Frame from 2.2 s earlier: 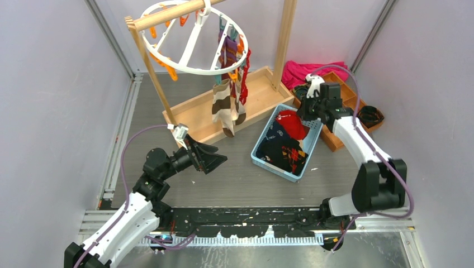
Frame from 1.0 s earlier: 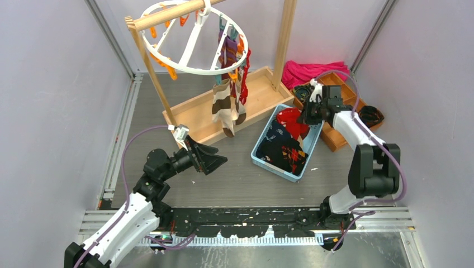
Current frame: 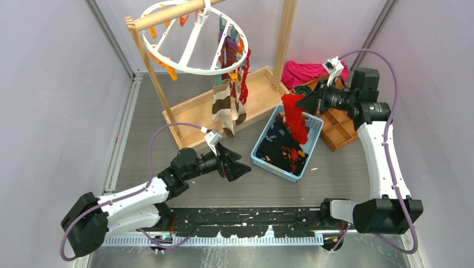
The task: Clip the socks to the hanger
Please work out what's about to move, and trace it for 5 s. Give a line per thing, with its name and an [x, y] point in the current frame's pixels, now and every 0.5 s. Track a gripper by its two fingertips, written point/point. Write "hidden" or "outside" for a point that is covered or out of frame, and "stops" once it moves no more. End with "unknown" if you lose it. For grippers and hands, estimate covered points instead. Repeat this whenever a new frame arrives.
red sock with white trim: [295, 116] [275, 138] [268, 149] [267, 154] [253, 160] [239, 166] stops
robot's left gripper: [241, 156]/[251, 167] [245, 145]/[253, 158] [254, 151]/[257, 148] [261, 145]/[261, 140] [261, 144]/[261, 144] [242, 160]/[242, 161] [246, 165]/[246, 166] stops
robot's right gripper: [297, 104]/[297, 104] [277, 133]/[277, 133] [271, 144]/[271, 144] [269, 152]/[269, 152] [273, 164]/[272, 158] [263, 163]/[262, 153] [248, 143]/[248, 143] [246, 154]/[248, 153] [247, 155]/[247, 155] [249, 155]/[248, 152] [246, 158]/[246, 156]

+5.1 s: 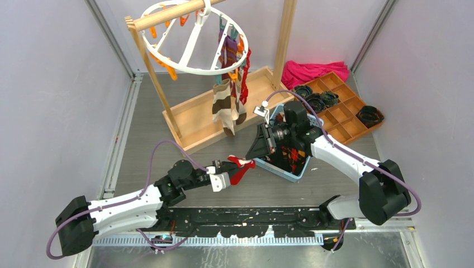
red sock with white trim: [238, 169] [239, 168] [241, 167] [247, 165] [254, 168] [258, 170] [258, 170] [252, 170] [244, 177] [245, 180] [251, 176]
robot's left gripper: [246, 163]/[246, 164] [246, 163]/[246, 164] [246, 160]/[246, 161] [244, 158]/[245, 161] [228, 152]/[239, 166] [235, 154]/[242, 152] [248, 159]/[252, 155] [254, 154]/[254, 154] [245, 166]/[246, 167] [249, 166]/[249, 167] [250, 163]/[250, 165]
robot's right gripper: [246, 157]/[246, 157] [247, 159]/[246, 157] [246, 159]/[246, 158] [248, 156]/[248, 156] [256, 157]/[256, 157] [260, 161]/[260, 161] [261, 161]/[261, 161] [261, 161]/[261, 161] [264, 170]/[262, 156] [269, 181]/[261, 165] [263, 170]/[263, 169]

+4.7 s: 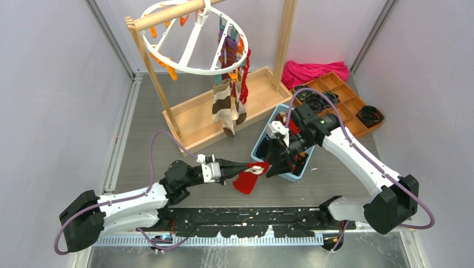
red sock with white trim: [249, 178] [254, 174] [256, 174] [256, 175] [256, 175] [252, 173] [238, 173] [231, 177] [228, 176] stops
white round clip hanger: [194, 38] [194, 38] [194, 38] [194, 38] [194, 38] [194, 38] [194, 38] [194, 38] [194, 38] [194, 36] [205, 27]
purple striped socks: [229, 53] [229, 53] [229, 53] [229, 53] [229, 53] [229, 53] [229, 53] [229, 53] [229, 53] [229, 52] [237, 41]
robot's left gripper: [250, 164]/[251, 165] [247, 162]/[249, 170] [248, 162]/[250, 171] [242, 154]/[247, 166] [251, 159]/[253, 166] [251, 163]/[252, 164] [233, 160]/[233, 161] [228, 163]/[228, 164] [225, 163]/[225, 164] stops
robot's right gripper: [266, 175]/[262, 167] [264, 169]/[263, 168] [264, 168]/[263, 168] [263, 170]/[263, 169] [263, 170]/[263, 170] [264, 169]/[262, 165] [265, 141]/[264, 120] [234, 90]/[237, 69] [212, 92]/[216, 67] [211, 82]/[214, 69] [219, 70]/[221, 64]

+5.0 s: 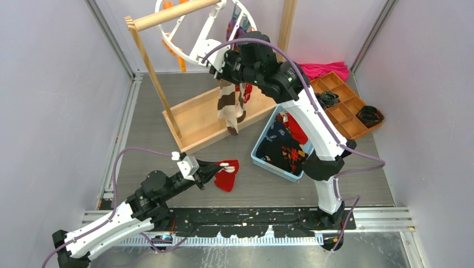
white round clip hanger: [206, 27] [234, 20] [236, 21] stops
brown and cream striped socks: [231, 104] [248, 92] [261, 93] [274, 86] [275, 85] [273, 87] [267, 90] [259, 92] [261, 91] [272, 85] [265, 86]
purple striped socks: [238, 40] hidden hidden [253, 45] [250, 46] [252, 45] [256, 43] [257, 43] hidden [258, 38] [261, 38]
red patterned sock: [247, 74] [272, 70] [275, 68] [264, 56] [264, 56] [268, 53] [273, 57] [275, 65] [276, 64] [270, 48] [273, 54]
robot's right gripper: [220, 69]/[222, 63] [240, 58]/[243, 51] [256, 54]/[261, 45] [274, 51]/[284, 39] [288, 42]/[301, 29] [283, 48]/[302, 29] [271, 53]/[289, 32] [250, 63]/[267, 40] [259, 54]/[277, 35] [284, 42]/[300, 29] [286, 43]/[309, 25]

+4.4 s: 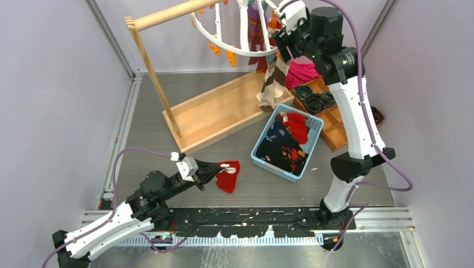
brown and cream striped socks: [273, 84] [266, 86] [259, 88] [250, 90] [256, 91] [281, 84] [285, 82] [282, 80] [279, 78] [277, 80] [279, 86]
purple striped socks: [257, 38] [261, 38] [265, 39] [268, 40] [271, 43] [256, 44] [243, 42] [243, 41] [242, 40] [240, 39] [250, 45]
red patterned sock: [270, 47] [272, 53] [275, 60] [275, 69] [276, 67] [268, 56] [267, 54] [267, 53] [267, 52] [266, 50] [269, 60]
robot's right gripper: [279, 45]/[296, 31] [286, 41]/[308, 24] [271, 65]/[289, 45] [263, 76]/[282, 69] [273, 65]/[277, 65] [293, 57]/[295, 57] [289, 45]/[292, 45] [292, 42]/[294, 42] [292, 41]/[294, 41] [287, 43]/[294, 43] [291, 44]/[307, 41]

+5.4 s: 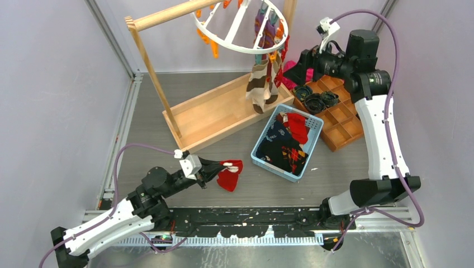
red sock with white trim: [230, 175] [230, 174] [237, 171] [245, 167] [248, 163] [251, 160] [255, 156] [260, 155] [264, 155] stops
brown and cream striped socks: [263, 85] [256, 92] [259, 91] [262, 90] stops
robot's left gripper: [227, 162]/[228, 163] [228, 162]/[229, 163] [235, 160]/[236, 161] [241, 154]/[242, 155] [244, 148]/[244, 148] [245, 146]/[246, 147] [236, 139]/[245, 152] [213, 119]/[227, 131] [241, 132]/[245, 152] [257, 145]/[257, 146] [255, 142]/[256, 143]
robot's right gripper: [284, 73]/[299, 63] [276, 99]/[284, 86] [268, 137]/[268, 119] [260, 153]/[257, 135] [258, 159]/[254, 143] [252, 150]/[252, 149] [256, 147]/[256, 147] [260, 145]/[260, 145] [263, 147]/[263, 147] [263, 146]/[263, 146] [259, 135]/[260, 131]

